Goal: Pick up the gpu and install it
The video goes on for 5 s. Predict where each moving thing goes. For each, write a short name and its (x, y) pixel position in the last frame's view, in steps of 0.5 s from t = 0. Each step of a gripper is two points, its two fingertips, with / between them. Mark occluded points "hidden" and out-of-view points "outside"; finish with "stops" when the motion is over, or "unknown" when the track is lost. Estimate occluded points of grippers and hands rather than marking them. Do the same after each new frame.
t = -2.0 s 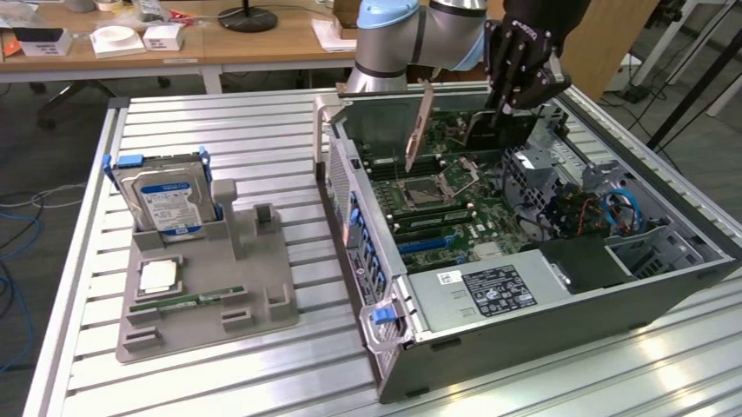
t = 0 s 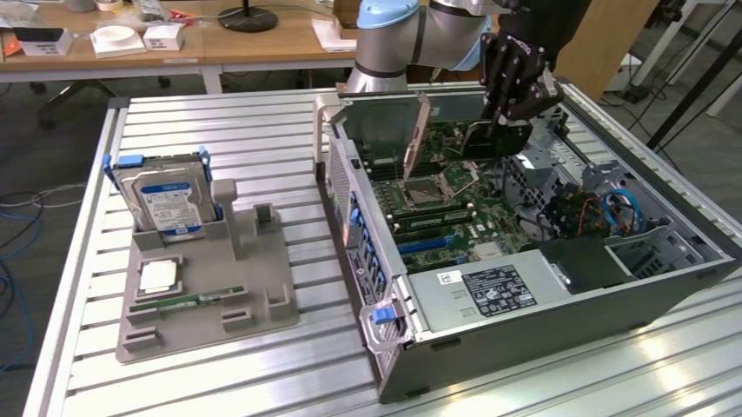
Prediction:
graphics card with metal bracket: (467, 140) (467, 140) (467, 141) (466, 145) (464, 150) (462, 155) (462, 160) (461, 165) (460, 170) (458, 174) (456, 176)
gripper: (487, 128)/(492, 136) (487, 128)/(492, 136) (486, 129)/(492, 137) (486, 133)/(491, 141) (484, 138)/(489, 146) (481, 143)/(486, 151) (479, 148)/(484, 156) (479, 153)/(484, 162) (479, 159)/(483, 167) (476, 162)/(481, 171) (474, 165)/(479, 173)

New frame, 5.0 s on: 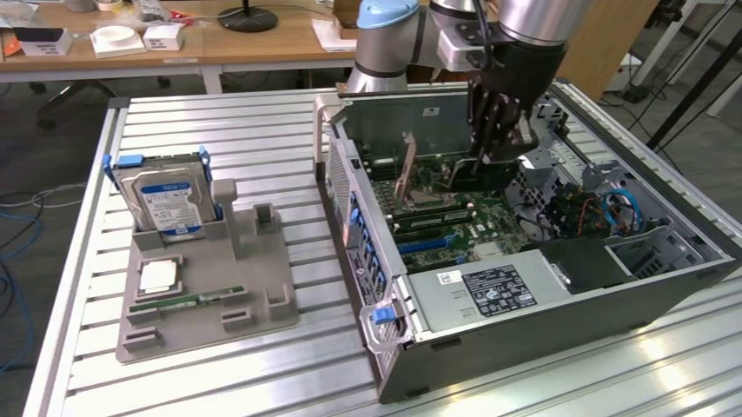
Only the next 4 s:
graphics card with metal bracket: (456, 176) (455, 178) (454, 179) (452, 181) (452, 182) (451, 184) (450, 185) stops
gripper: (474, 165)/(479, 173) (473, 167)/(478, 175) (472, 169)/(477, 177) (471, 170)/(476, 179) (470, 172)/(475, 180) (469, 174)/(473, 182) (468, 175)/(472, 183) (466, 177)/(471, 186) (465, 181)/(469, 190)

